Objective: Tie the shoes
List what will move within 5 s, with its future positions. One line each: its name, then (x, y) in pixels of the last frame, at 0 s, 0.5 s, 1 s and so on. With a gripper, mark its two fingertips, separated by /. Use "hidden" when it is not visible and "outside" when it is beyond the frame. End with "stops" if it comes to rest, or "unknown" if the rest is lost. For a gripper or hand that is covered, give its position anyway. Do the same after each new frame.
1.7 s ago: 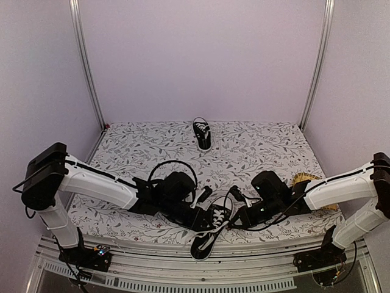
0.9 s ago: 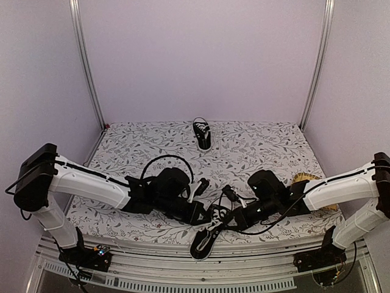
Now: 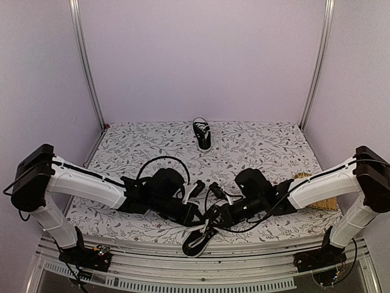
black sneaker with white laces: (206, 227) (206, 227) (205, 226) (204, 224) (201, 220) stops
robot's left gripper: (205, 222)/(205, 222) (200, 219)/(200, 219) (196, 223)/(196, 223) (199, 226)/(199, 226) (195, 217)/(196, 217) (187, 212)/(194, 212) (185, 219)/(190, 219) (189, 220)/(193, 220) (192, 216)/(195, 216) (193, 218)/(196, 218) (198, 219)/(201, 219)
robot's right gripper: (208, 225)/(208, 225) (205, 238)/(205, 238) (215, 242)/(216, 242) (212, 220)/(212, 220) (217, 219)/(217, 219) (213, 230)/(213, 230) (211, 233)/(211, 233) stops

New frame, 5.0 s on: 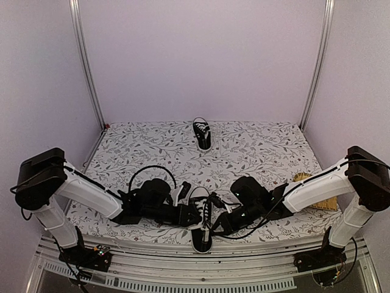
robot's left gripper: (198, 220)/(201, 220) (199, 219)/(200, 219) (195, 214)/(195, 214) (193, 212)/(193, 212) (190, 208)/(190, 208) (190, 209)/(190, 209) (188, 211)/(188, 211) (189, 213)/(189, 213) (195, 218)/(195, 218) (189, 216)/(193, 216) (176, 208)/(182, 208)
robot's right gripper: (210, 234)/(210, 234) (210, 232)/(210, 232) (204, 220)/(205, 220) (196, 215)/(197, 215) (195, 216)/(195, 216) (193, 218)/(193, 218) (192, 214)/(193, 214) (190, 214)/(191, 214) (192, 218)/(192, 217) stops

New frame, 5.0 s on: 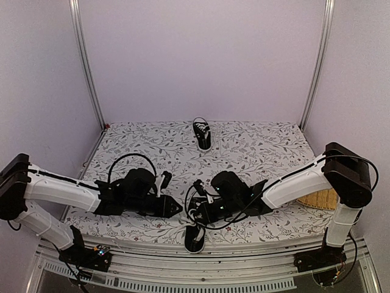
robot's left gripper: (176, 209)/(182, 209) (185, 213)/(187, 213) (189, 211)/(191, 212) (192, 212)/(193, 213) (192, 213)/(194, 214) (194, 215)/(196, 215) (196, 218)/(196, 218) (195, 216)/(195, 216) (190, 215)/(190, 215) (190, 215)/(192, 215) (192, 214)/(194, 214)
robot's right gripper: (192, 219)/(193, 219) (192, 219)/(193, 219) (192, 219)/(193, 219) (193, 219)/(193, 219) (194, 219)/(195, 219) (195, 220)/(195, 220) (196, 221)/(197, 221) (196, 219)/(199, 219) (200, 215)/(207, 214) (199, 218)/(205, 216) (201, 221)/(203, 220)

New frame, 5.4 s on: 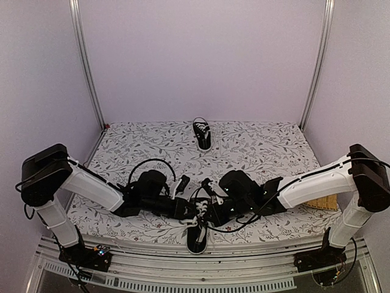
robot's left gripper: (195, 213)/(198, 213) (196, 214)/(199, 215) (196, 210)/(196, 210) (194, 210)/(195, 210) (194, 212)/(194, 212) (194, 216)/(196, 216) (180, 202)/(188, 202) (182, 213)/(188, 213) (186, 211)/(192, 211) (190, 211)/(196, 211) (191, 215)/(195, 214)
robot's right gripper: (204, 219)/(204, 218) (204, 219)/(204, 218) (202, 213)/(202, 213) (197, 218)/(197, 218) stops

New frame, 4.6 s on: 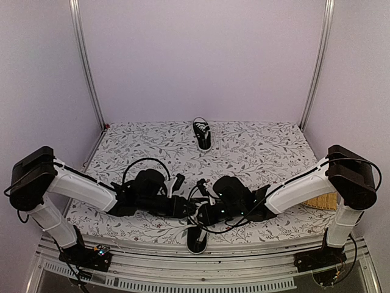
robot's left gripper: (190, 212)/(196, 211) (191, 215)/(196, 215) (194, 217)/(196, 217) (192, 215)/(192, 215) (189, 214)/(189, 214) (191, 215)/(191, 215) (190, 216)/(190, 216) (190, 216)/(190, 216) stops
robot's right gripper: (194, 217)/(194, 216) (194, 217)/(195, 217) (195, 218)/(195, 217) (195, 215)/(197, 215) (199, 217)/(208, 211) (186, 227)/(194, 215) (187, 220)/(191, 214) (192, 215)/(192, 215) (210, 206)/(210, 205) (206, 208)/(212, 206) (203, 206)/(211, 202)

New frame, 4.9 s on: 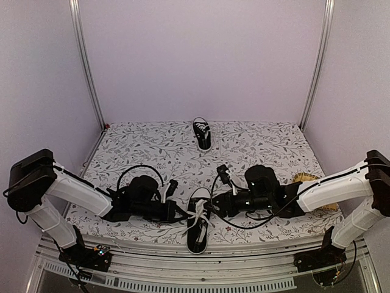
robot's left gripper: (187, 216)/(187, 216) (187, 216)/(187, 216) (184, 219)/(184, 219) (177, 223)/(178, 223) (182, 219)/(183, 219) (183, 219)/(183, 219) (183, 219)/(183, 219) (180, 218)/(187, 217) (180, 215)/(188, 214) (187, 205)/(195, 204) (189, 212)/(196, 211)
robot's right gripper: (204, 206)/(212, 202) (194, 202)/(203, 199) (205, 198)/(205, 198) (213, 198)/(213, 198) (213, 195)/(224, 194) (201, 206)/(208, 205) (201, 205)/(202, 205) (218, 210)/(219, 210) (227, 219)/(231, 218) (218, 204)/(228, 205) (209, 207)/(217, 208)

